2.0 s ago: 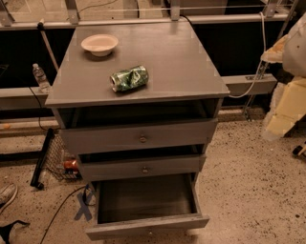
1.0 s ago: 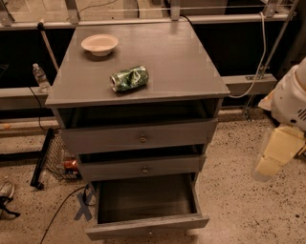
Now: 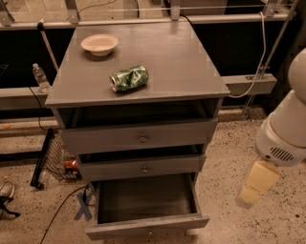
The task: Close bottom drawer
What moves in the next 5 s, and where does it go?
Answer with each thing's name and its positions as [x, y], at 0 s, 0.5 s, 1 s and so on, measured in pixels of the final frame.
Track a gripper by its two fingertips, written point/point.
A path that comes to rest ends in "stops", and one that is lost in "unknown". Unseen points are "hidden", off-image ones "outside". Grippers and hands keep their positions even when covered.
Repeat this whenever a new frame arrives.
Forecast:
robot gripper with yellow fingers: [244, 205]/[257, 143] [229, 213]/[246, 160] [223, 218]/[242, 168] [220, 221]/[239, 173] [213, 227]/[233, 183] [206, 232]/[227, 193] [199, 236]/[220, 201] [191, 241]/[215, 210] [187, 242]/[216, 220] [185, 242]/[216, 227] [185, 242]/[216, 229]

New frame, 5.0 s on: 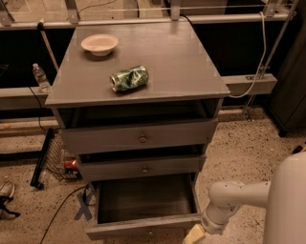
robot gripper with yellow fingers: [185, 242]/[216, 229] [184, 242]/[216, 235] [182, 242]/[214, 238] [179, 242]/[211, 239] [176, 242]/[208, 240] [177, 242]/[202, 239] [178, 242]/[196, 238] [181, 239]/[194, 234] [184, 237]/[192, 231] [182, 235]/[191, 229] [180, 229]/[188, 225]

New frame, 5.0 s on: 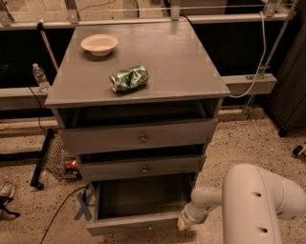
gray wooden drawer: [147, 203] [146, 197] [146, 194] [146, 193] [145, 191] [145, 186] [145, 182] [145, 182] [145, 181] [145, 180] [145, 178]
robot gripper with yellow fingers: [180, 229]/[188, 225] [177, 222]/[185, 219] [175, 218]/[183, 216] [175, 216]/[182, 214] [173, 213]/[180, 210] [172, 210]/[179, 208] [172, 206]/[179, 204] [171, 204]/[178, 202] [170, 202]/[176, 200] [169, 200]/[176, 199] [169, 198]/[175, 197]

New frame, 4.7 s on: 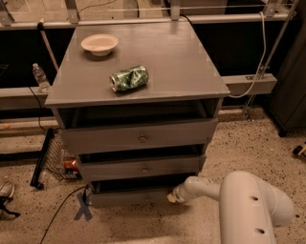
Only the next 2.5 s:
robot gripper with yellow fingers: [169, 199]/[175, 198] [168, 197]/[175, 196] [168, 194]/[174, 194] [168, 193]/[174, 192] [172, 197]/[179, 195] [177, 201]/[183, 198]

